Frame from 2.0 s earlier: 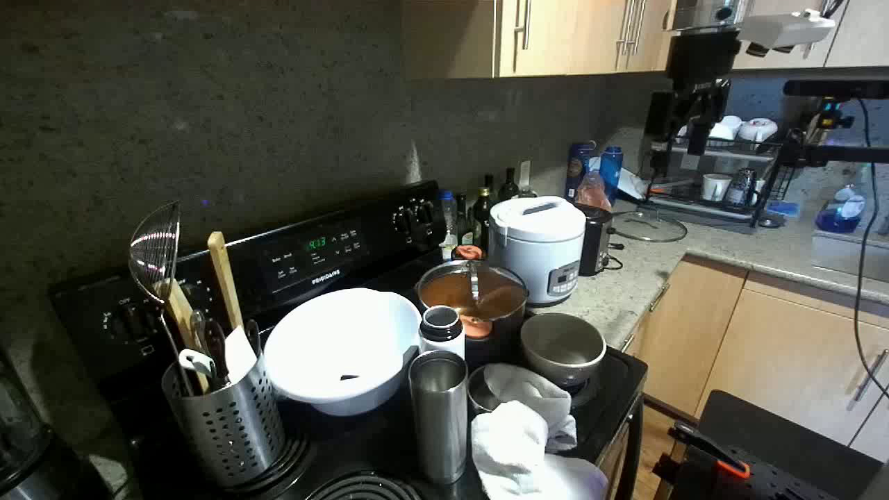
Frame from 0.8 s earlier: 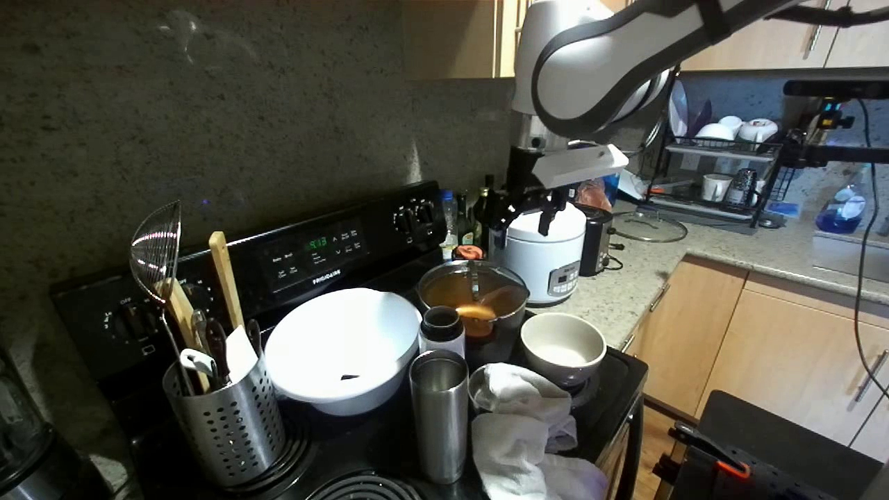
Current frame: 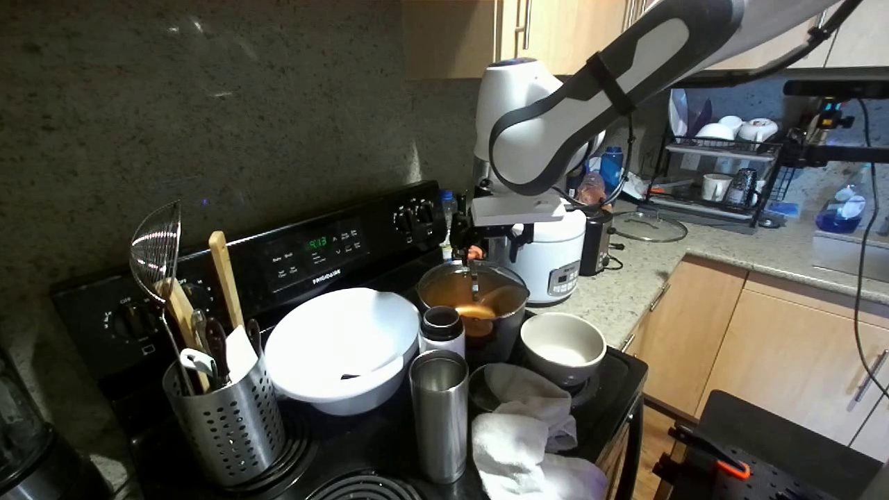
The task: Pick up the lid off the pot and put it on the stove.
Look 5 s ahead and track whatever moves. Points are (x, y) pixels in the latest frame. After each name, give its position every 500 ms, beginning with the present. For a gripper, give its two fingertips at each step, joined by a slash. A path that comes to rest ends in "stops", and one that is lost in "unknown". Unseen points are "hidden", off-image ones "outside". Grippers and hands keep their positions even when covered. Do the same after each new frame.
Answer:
glass pot lid with metal rim: (472, 289) (472, 289) (472, 289) (471, 288) (463, 277) (437, 247) (406, 229) (361, 281) (336, 368) (327, 448) (319, 479)
gripper: (510, 259)/(467, 262) (492, 259)/(451, 260) (484, 272)/(463, 273) (476, 273)/(470, 273) (476, 259)/(473, 259) (475, 220)/(472, 220) (432, 207)/(429, 208) (387, 237)/(384, 238) (358, 327)/(356, 331) (341, 405)/(339, 410) (332, 432)/(331, 437)

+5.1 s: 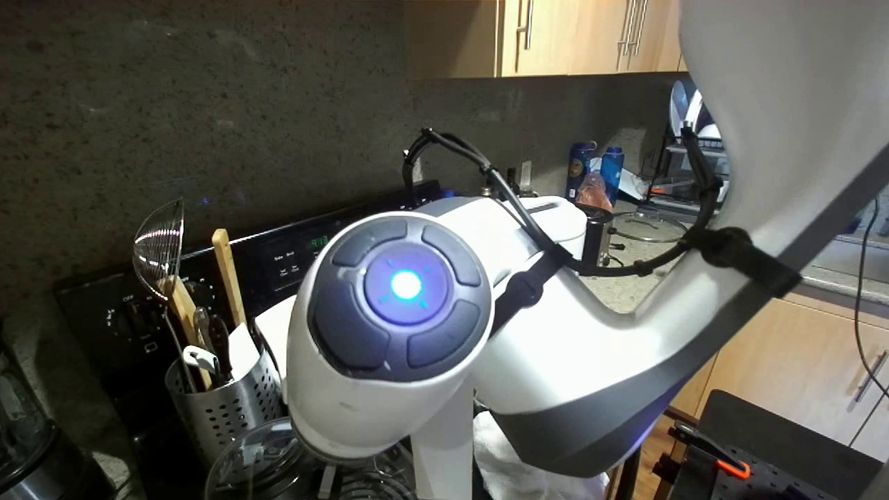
glass pot lid with metal rim: (317, 481) (330, 486) (350, 493) (364, 496) (364, 494) (361, 491) stops
gripper: (331, 435)/(330, 440) (340, 445)/(339, 450) (354, 456)/(354, 461) outside outside outside (377, 457)/outside (374, 371)/(327, 420) (390, 291)/(343, 316) (439, 212)/(396, 225) (486, 192)/(442, 205)

